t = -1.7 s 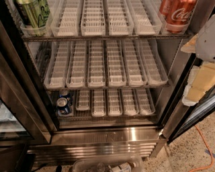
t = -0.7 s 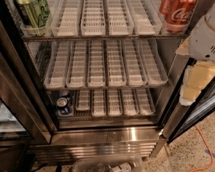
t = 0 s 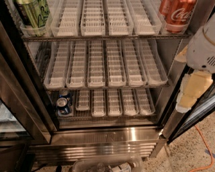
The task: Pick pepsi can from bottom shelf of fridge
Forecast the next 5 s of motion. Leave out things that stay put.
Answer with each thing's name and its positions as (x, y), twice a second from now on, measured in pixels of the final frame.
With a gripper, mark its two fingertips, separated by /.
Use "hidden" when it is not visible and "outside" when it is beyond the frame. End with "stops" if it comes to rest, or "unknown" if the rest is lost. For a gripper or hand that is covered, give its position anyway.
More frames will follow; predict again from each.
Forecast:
robot gripper: (181, 111)/(175, 59) (167, 136)/(167, 81) (152, 150)/(156, 95) (137, 158)/(142, 104) (122, 167)/(128, 114) (104, 163)/(112, 113) (98, 165)/(105, 115) (93, 165)/(101, 116) (83, 163)/(92, 116) (76, 161)/(85, 116) (73, 160)/(83, 116)

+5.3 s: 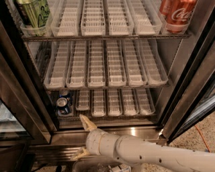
robot gripper: (71, 159)/(81, 115) (65, 156)/(78, 115) (59, 146)/(79, 111) (57, 138)/(81, 109) (55, 131)/(81, 106) (55, 130)/(83, 107) (54, 131)/(83, 111) (53, 130)/(83, 111) (51, 127)/(83, 111) (53, 121)/(80, 110) (62, 113)/(75, 109)

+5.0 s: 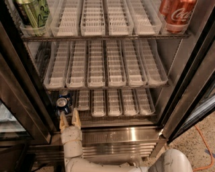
robot gripper: (62, 113)/(75, 109) (59, 114)/(76, 109) (56, 116)/(77, 109) (55, 116)/(77, 109) (55, 115)/(75, 108) (56, 114)/(74, 108) (57, 112)/(74, 106) (56, 106)/(73, 100) stops

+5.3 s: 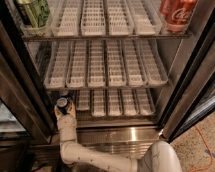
blue pepsi can: (63, 106) (62, 106) (61, 105) (61, 104) (60, 104) (66, 105) (73, 106) (77, 107) (81, 106) (87, 103) (93, 102)
blue pepsi can: (66, 97) (66, 97) (65, 98) (65, 98) (65, 99) (64, 104) (63, 106) stops
robot gripper: (56, 105)/(71, 100) (55, 105)/(70, 99) (54, 104)/(69, 99) (53, 104)/(68, 98) (52, 104)/(68, 98) (58, 105)/(74, 100) (65, 107)/(82, 102) (70, 110)/(86, 102) (74, 112)/(88, 100) (82, 110)/(92, 95) (91, 110)/(96, 92)

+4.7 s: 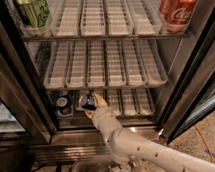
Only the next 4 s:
blue pepsi can: (89, 102) (95, 103) (96, 105) (101, 106) (117, 107) (123, 106) (125, 107) (119, 109) (105, 112)
robot gripper: (85, 109)/(94, 94) (92, 111)/(98, 93) (93, 113)/(99, 95) (97, 114)/(104, 97) (110, 116)/(120, 100) (117, 114)/(126, 99) (119, 117)/(127, 99) (113, 119)/(120, 101) (99, 123)/(105, 103)

